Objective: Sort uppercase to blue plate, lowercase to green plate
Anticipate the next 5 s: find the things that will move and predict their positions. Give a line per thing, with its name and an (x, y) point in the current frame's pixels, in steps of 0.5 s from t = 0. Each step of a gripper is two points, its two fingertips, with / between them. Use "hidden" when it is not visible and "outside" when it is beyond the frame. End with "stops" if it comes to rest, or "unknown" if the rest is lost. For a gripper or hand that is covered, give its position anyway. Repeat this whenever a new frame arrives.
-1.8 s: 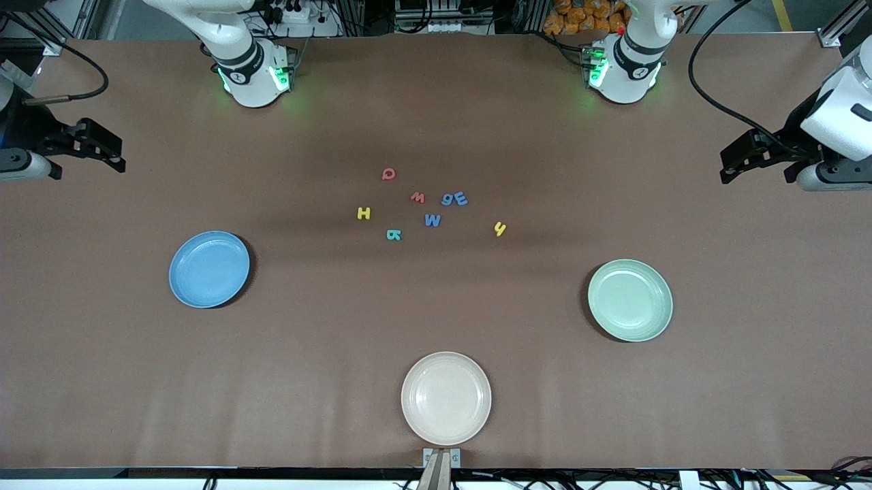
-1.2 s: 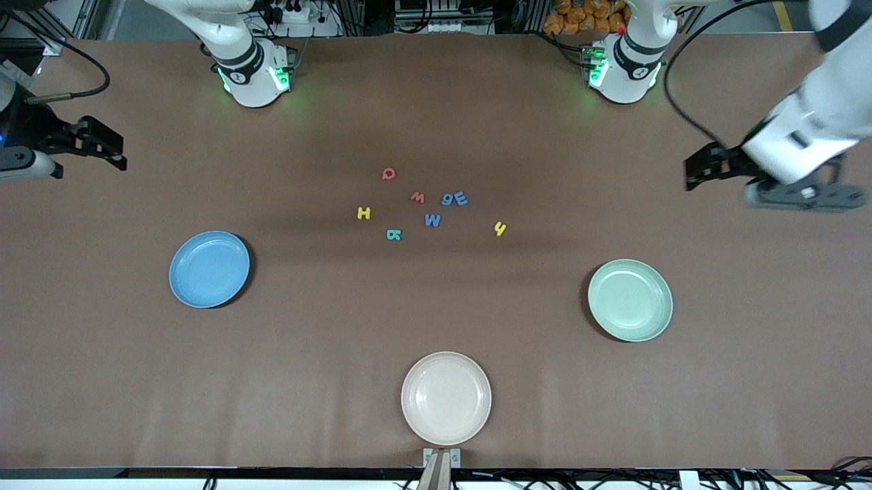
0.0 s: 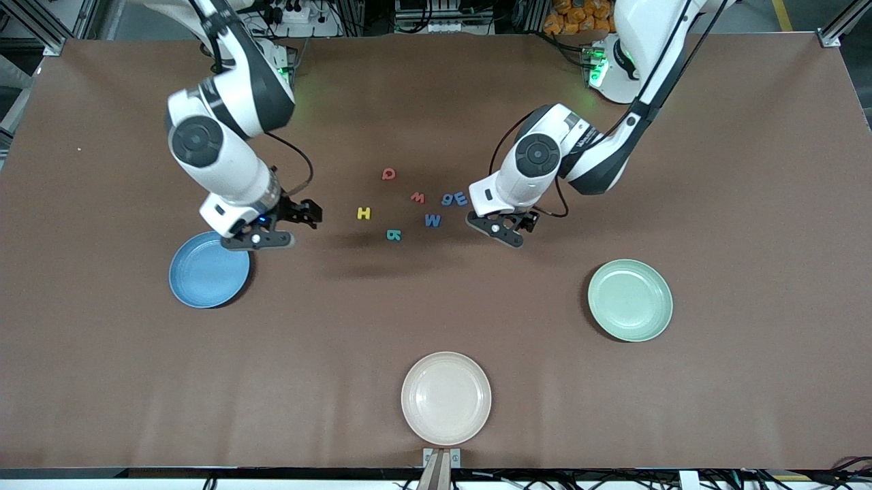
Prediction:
robot's left gripper: (483, 210)/(515, 227) (488, 217)/(518, 234) (485, 225)/(512, 239) (488, 226)/(512, 237) (500, 235)/(509, 239) (562, 268)/(573, 271) (621, 285)/(632, 287) (619, 287)/(629, 290) (621, 299)/(642, 303) (554, 276)/(594, 283) (476, 221)/(510, 236)
robot's right gripper: (274, 227)/(314, 225) (319, 236)/(353, 231) (335, 226)/(369, 221) (342, 218)/(373, 212) (347, 216)/(372, 213) (352, 215)/(371, 213) (357, 215)/(370, 213) (353, 212)/(364, 211) (325, 224)/(337, 222) (255, 251)/(267, 246) (208, 258)/(220, 253)

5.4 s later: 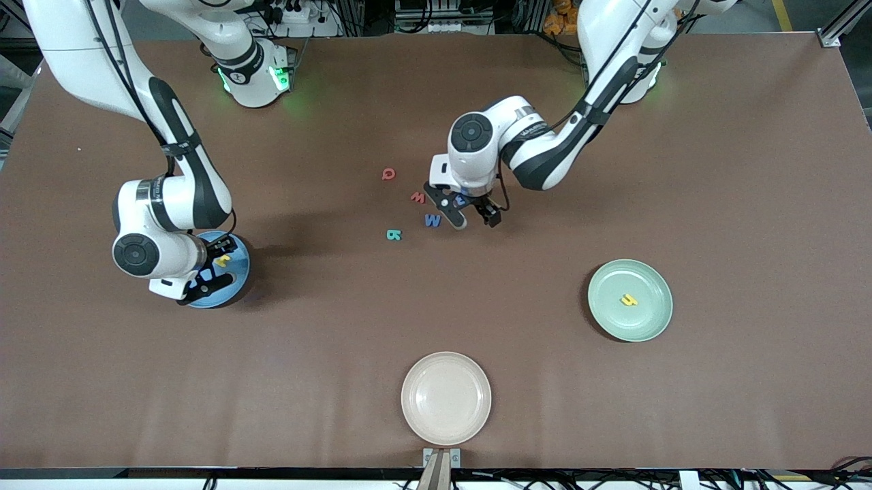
robot's left gripper: (464, 195)/(486, 221) (460, 188)/(475, 216) (459, 185)/(472, 212) (456, 183)/(469, 211) (457, 191)/(467, 209) (499, 217)/(508, 228) (593, 260)/(610, 267) (616, 285)/(633, 290) (617, 294)/(650, 303) (522, 267)/(560, 276) (449, 214)/(484, 227)
robot's right gripper: (206, 260)/(230, 249) (241, 256)/(266, 249) (305, 243)/(331, 241) (352, 234)/(377, 236) (370, 234)/(394, 238) (379, 234)/(402, 239) (382, 233)/(405, 237) (385, 235)/(401, 237) (386, 236)/(399, 238) (359, 251)/(373, 253) (297, 268)/(312, 267)

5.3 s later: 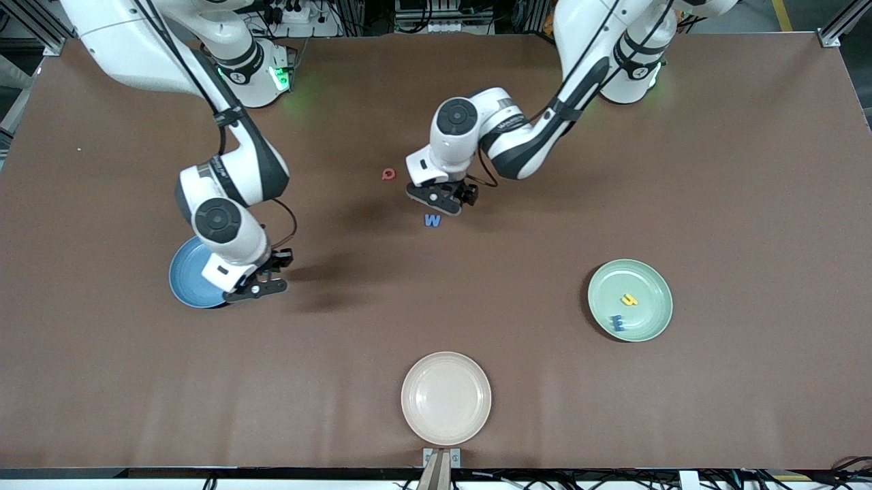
robot's left gripper: (428, 189)/(459, 203) (427, 186)/(457, 201) (432, 192)/(459, 205) (436, 192)/(461, 203) (447, 197)/(456, 201) (481, 220)/(491, 223) (582, 264)/(594, 267) (627, 283)/(638, 284) (631, 296)/(658, 297) (619, 296)/(661, 300) (601, 282)/(645, 285)
robot's right gripper: (261, 272)/(276, 269) (204, 267)/(219, 262) (180, 253)/(194, 247) (187, 260)/(210, 250) (182, 258)/(211, 247) (225, 250)/(255, 242) (296, 232)/(327, 224) (350, 202)/(379, 195) (378, 168)/(405, 162) stops

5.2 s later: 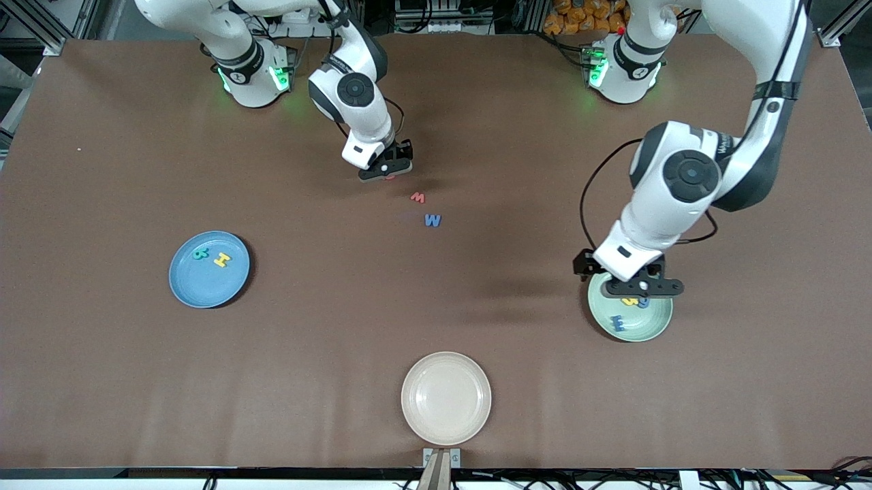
robot's left gripper: (582, 279)/(625, 278) (556, 273)/(599, 273) (541, 268)/(585, 270) (518, 258)/(560, 261) (514, 256)/(556, 260) (512, 255)/(554, 259) (512, 255)/(554, 259) (505, 251)/(547, 256) (467, 227)/(506, 237) (416, 206)/(451, 221) (397, 196)/(429, 213)
robot's right gripper: (378, 173)/(402, 166) (378, 178)/(398, 172) (379, 178)/(397, 173) (382, 177)/(395, 173) (383, 176)/(395, 173) (383, 176)/(394, 173) (380, 179)/(391, 176) (359, 198)/(370, 194) (293, 237)/(304, 231) (220, 253)/(231, 246) (197, 245)/(209, 236)

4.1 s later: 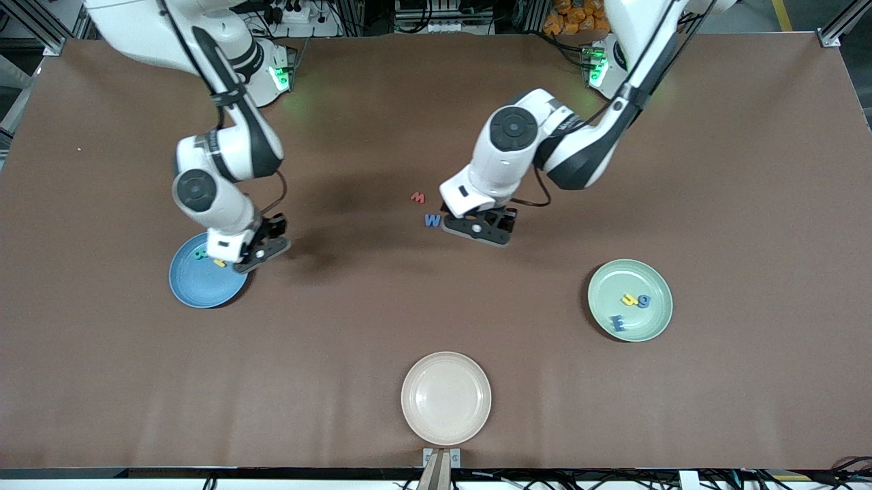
robot's left gripper: (452, 220)/(491, 232) (409, 202)/(442, 218) (395, 194)/(426, 211) (393, 190)/(424, 202) (398, 193)/(429, 203) (401, 193)/(428, 201) (405, 196)/(424, 202) (412, 197)/(425, 201) (438, 208)/(453, 211) (538, 256)/(555, 259) (612, 281)/(630, 284)
robot's right gripper: (266, 246)/(277, 240) (212, 252)/(223, 244) (197, 245)/(211, 235) (189, 250)/(216, 232) (205, 248)/(236, 234) (243, 251)/(280, 240) (267, 258)/(303, 245) (293, 249)/(329, 238) (310, 253)/(345, 241) (365, 236)/(399, 224) (402, 222)/(437, 220)

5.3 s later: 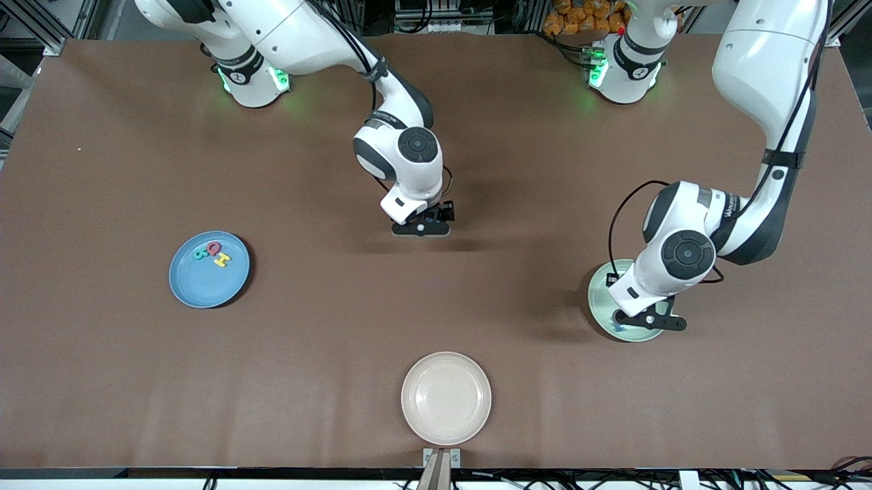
robot's left gripper: (623, 290)/(640, 292) (620, 296)/(663, 300) (646, 281)/(697, 282) (670, 241)/(727, 240) (712, 212)/(770, 206) (727, 199)/(783, 192) (727, 196)/(782, 188) (730, 198)/(785, 189) (736, 197)/(791, 188) (738, 198)/(793, 188) (731, 201)/(787, 191)
robot's right gripper: (406, 224)/(440, 224) (411, 221)/(441, 221) (416, 219)/(442, 220) (419, 220)/(442, 220) (421, 220)/(440, 221) (423, 221)/(438, 221) (414, 227)/(430, 227) (353, 253)/(369, 250) (271, 272)/(288, 265) (223, 263)/(238, 255) (226, 260)/(243, 250)

